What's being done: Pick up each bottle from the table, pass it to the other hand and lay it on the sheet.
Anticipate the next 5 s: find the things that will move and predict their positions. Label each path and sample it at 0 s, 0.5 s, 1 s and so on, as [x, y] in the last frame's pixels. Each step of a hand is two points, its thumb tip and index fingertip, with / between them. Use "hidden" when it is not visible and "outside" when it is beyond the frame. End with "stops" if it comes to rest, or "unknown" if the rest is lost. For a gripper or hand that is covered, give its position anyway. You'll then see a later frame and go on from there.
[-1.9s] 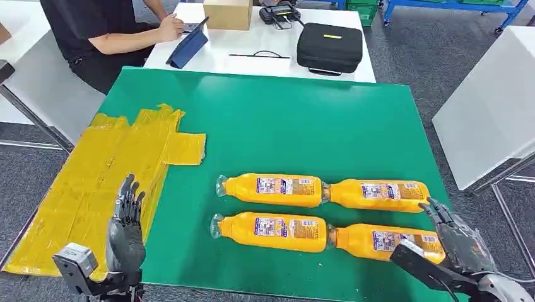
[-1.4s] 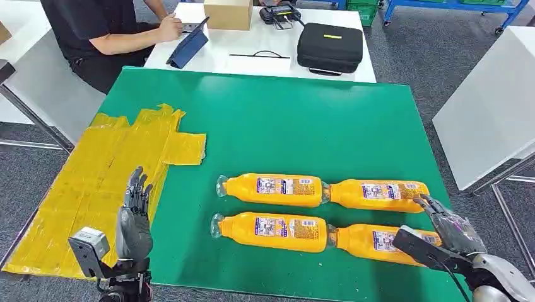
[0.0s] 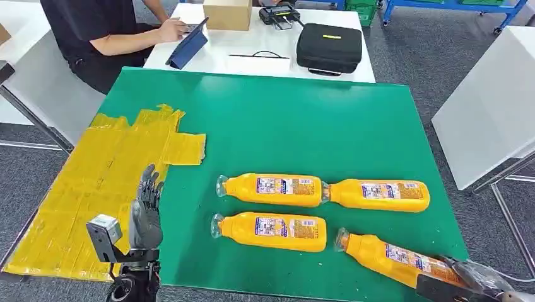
orange juice bottle: [401, 262] [401, 266] [400, 267] [397, 268] [391, 270] [388, 270] [383, 267] [371, 256] [365, 252] [384, 257] [411, 222]
orange juice bottle: [271, 230] [271, 231] [271, 232] [270, 232] [269, 232] [269, 232] [267, 232] [259, 230] [254, 230] [241, 242] [237, 244]
orange juice bottle: [272, 189] [272, 190] [272, 190] [271, 190] [270, 190] [270, 190] [268, 190] [259, 191] [254, 193] [262, 196] [264, 196]
orange juice bottle: [377, 194] [377, 196] [377, 196] [377, 196] [375, 196] [375, 196] [373, 195] [360, 192] [353, 192] [366, 198] [369, 199]
left robot hand: [136, 201]/[151, 165] [138, 200]/[153, 165] [139, 199]/[155, 163] [140, 198]/[156, 162] [141, 198]/[156, 163] [141, 198]/[157, 163] [142, 198]/[158, 163] [144, 197]/[157, 163] [146, 194]/[159, 159] [126, 207]/[141, 171] [128, 211]/[126, 174]
right robot hand: [435, 288]/[438, 257] [435, 290]/[437, 260] [433, 290]/[435, 259] [429, 290]/[432, 257] [420, 293]/[425, 260] [412, 292]/[417, 258] [402, 289]/[408, 254] [384, 275]/[395, 245] [377, 269]/[389, 243] [404, 281]/[413, 247] [420, 259]/[442, 213]
human hand on the left: [179, 18]/[190, 28] [178, 19]/[186, 28] [177, 20]/[184, 28] [168, 29]/[175, 36] [131, 60]/[135, 70] [119, 78]/[117, 94] [107, 95]/[99, 115] [93, 110]/[86, 125] [85, 115]/[81, 128] [93, 107]/[90, 120] outside
human hand on the right: [168, 23]/[178, 28] [168, 24]/[178, 28] [168, 24]/[178, 29] [167, 24]/[176, 29] [161, 27]/[168, 29] [153, 42]/[161, 42] [146, 53]/[155, 51] [143, 44]/[150, 42] [139, 39]/[147, 39] [149, 28]/[157, 30] [152, 26]/[160, 28]

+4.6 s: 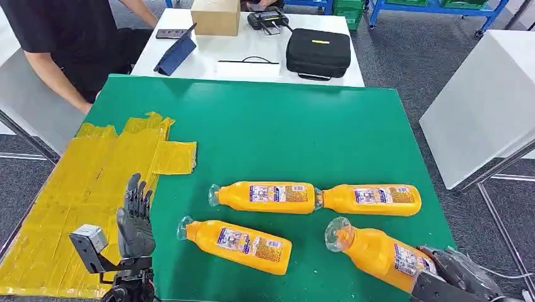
orange juice bottle: [390, 259] [416, 213] [333, 163] [284, 140] [259, 137] [231, 141] [217, 132] [203, 140] [195, 149] [194, 152] [191, 160]
left robot hand: [120, 210]/[136, 174] [130, 211]/[124, 174] [165, 191]/[153, 162] [190, 173]/[176, 144] [205, 157]/[190, 125] [205, 152]/[186, 126] [197, 140]/[176, 122] [194, 141]/[175, 128] [194, 144]/[176, 134] [192, 146]/[177, 135] [188, 149]/[178, 136]
right robot hand: [411, 284]/[419, 248] [422, 253]/[447, 204] [333, 205]/[358, 164] [285, 183]/[311, 146] [267, 181]/[293, 143] [250, 183]/[269, 142] [240, 170]/[254, 134] [229, 173]/[241, 137] [222, 177]/[233, 141] [220, 180]/[230, 144] [217, 185]/[226, 148]
human hand on the left: [95, 105]/[92, 118] outside [103, 88]/[99, 104] [102, 82]/[100, 98] [117, 49]/[120, 61] [153, 17]/[162, 29] [163, 19]/[171, 30] [163, 19]/[172, 30] [163, 19]/[172, 30] stops

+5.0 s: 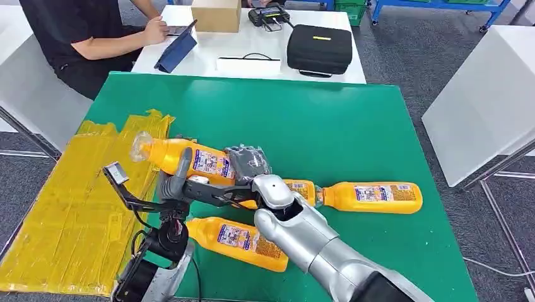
orange juice bottle: [191, 160] [196, 159] [148, 145] [117, 162] [86, 179] [109, 208] [125, 205] [134, 202] [143, 198] stops
orange juice bottle: [236, 243] [237, 243] [237, 243] [237, 242] [237, 241] [237, 241] [236, 241] [229, 242] [223, 243] [222, 243] [230, 230]
left robot hand: [188, 149]/[178, 136] [199, 149]/[189, 134] [154, 138]/[130, 114] [133, 166]/[119, 134] [113, 194]/[108, 154] [135, 219]/[137, 188] [149, 215]/[151, 175] [156, 202]/[150, 161] [163, 188]/[149, 146] [159, 179]/[140, 143] [128, 172]/[117, 149]
right robot hand: [217, 185]/[226, 148] [219, 189]/[222, 143] [261, 189]/[266, 146] [278, 191]/[279, 145] [294, 194]/[292, 144] [263, 240]/[251, 189] [255, 259]/[257, 214] [249, 265]/[251, 221] [244, 271]/[244, 228] [243, 271]/[245, 228] [253, 264]/[257, 219]
human hand on the left: [160, 17]/[168, 28] [158, 13]/[166, 28] [156, 13]/[166, 27] [160, 14]/[172, 28] [164, 16]/[179, 29] [164, 18]/[175, 31] [155, 12]/[167, 25] [156, 14]/[168, 28] [157, 17]/[168, 32] stops

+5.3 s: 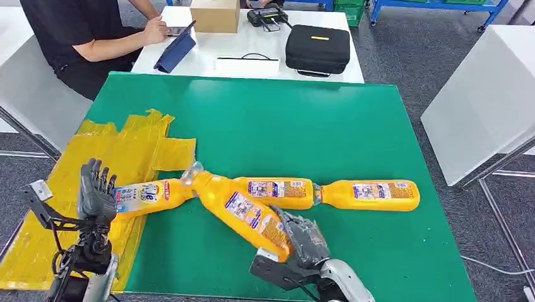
orange juice bottle: [145, 198] [145, 198] [145, 198] [145, 198] [145, 198] [145, 198] [145, 198] [145, 198] [145, 198] [142, 206] [140, 212]
orange juice bottle: [242, 212] [256, 171] [252, 155] [239, 153] [203, 175] [191, 191] [163, 167] [135, 143] [107, 119] [138, 153] [159, 164]
left robot hand: [86, 167]/[93, 159] [131, 171]/[128, 153] [173, 176]/[165, 145] [199, 180]/[193, 140] [194, 177]/[183, 143] [189, 183]/[185, 151] [169, 166]/[155, 132] [149, 150]/[126, 112] [130, 133]/[97, 93] [156, 169]/[157, 134] [176, 182]/[176, 147]
right robot hand: [267, 254]/[272, 207] [275, 230]/[287, 171] [268, 214]/[284, 157] [260, 205]/[271, 154] [237, 223]/[238, 169] [224, 237]/[224, 181] [246, 222]/[248, 169] [267, 208]/[272, 158] [288, 194]/[296, 146] [284, 196]/[289, 151] [281, 199]/[283, 156]
human hand on the left: [160, 17]/[168, 29] [162, 18]/[171, 30] [162, 18]/[171, 29] [163, 18]/[173, 29] [163, 18]/[171, 29] [164, 18]/[176, 31] [164, 18]/[177, 31] [164, 18]/[178, 30] [164, 18]/[179, 30] [163, 17]/[175, 30] [163, 17]/[173, 29]

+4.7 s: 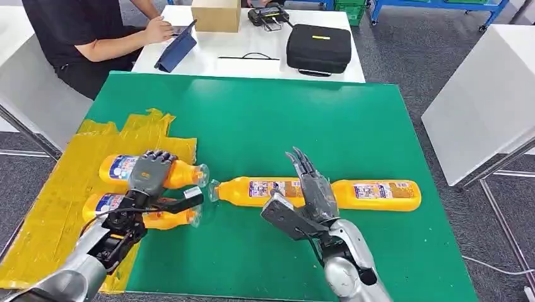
orange juice bottle: [140, 212] [140, 212] [140, 212] [140, 213] [140, 214] [140, 214] [140, 214] [140, 214] [140, 211] [104, 145] [95, 87]
orange juice bottle: [152, 172] [163, 159] [178, 146] [178, 146] [176, 140] [164, 108] [152, 77] [142, 51] stops
orange juice bottle: [263, 192] [263, 192] [263, 192] [263, 192] [263, 192] [263, 191] [263, 191] [261, 181] [255, 142] [248, 142] [228, 154]
left robot hand: [171, 185]/[176, 157] [179, 180]/[176, 140] [184, 173]/[165, 133] [136, 137]/[120, 106] [97, 109]/[85, 86] [97, 113]/[94, 91] [98, 118]/[103, 95] [110, 129]/[120, 106] [171, 164]/[164, 134] [206, 172]/[189, 133] [222, 171]/[200, 130]
right robot hand: [283, 198]/[286, 153] [279, 200]/[282, 158] [276, 204]/[279, 163] [279, 198]/[283, 162] [280, 195]/[285, 163] [277, 198]/[282, 168] [273, 202]/[279, 173] [270, 200]/[277, 169] [268, 180]/[280, 134] [262, 179]/[273, 136] [246, 187]/[254, 146]
human hand on the left: [163, 17]/[173, 29] [163, 17]/[172, 29] [163, 17]/[173, 29] [170, 74]/[166, 91] [173, 118]/[160, 137] [161, 106]/[155, 121] [150, 94]/[150, 106] [139, 104]/[138, 115] [133, 184]/[104, 202] [94, 144]/[86, 166] [91, 102]/[98, 123]

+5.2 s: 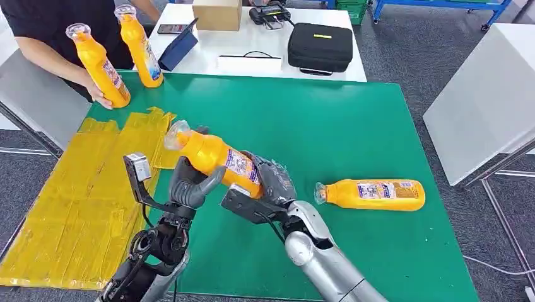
orange juice bottle: [217, 161] [201, 161] [191, 159] [173, 164] [125, 155] [145, 189] [156, 191] [152, 178] [122, 146] [101, 111] [102, 80]
left robot hand: [224, 169]/[201, 128] [231, 170]/[211, 133] [223, 166]/[211, 138] [210, 170]/[192, 144] [159, 161]/[107, 143] [154, 203]/[155, 169] [165, 208]/[162, 166] [156, 197]/[143, 157] [134, 171]/[131, 137] [118, 154]/[126, 123] [116, 154]/[126, 122]
right robot hand: [237, 192]/[243, 152] [222, 194]/[227, 150] [214, 191]/[218, 148] [201, 197]/[201, 151] [255, 179]/[258, 135] [293, 179]/[292, 133] [341, 218]/[342, 170] [384, 233]/[392, 185] [411, 230]/[422, 185] [419, 224]/[430, 183] [405, 216]/[413, 180]
human hand on the left: [102, 90]/[111, 107] [149, 17]/[155, 26] [160, 13]/[169, 26] [160, 13]/[169, 27] [160, 13]/[169, 27] [159, 12]/[166, 25] [93, 8]/[102, 19] [96, 112]/[90, 126] [94, 125]/[86, 150] [89, 115]/[83, 148] outside

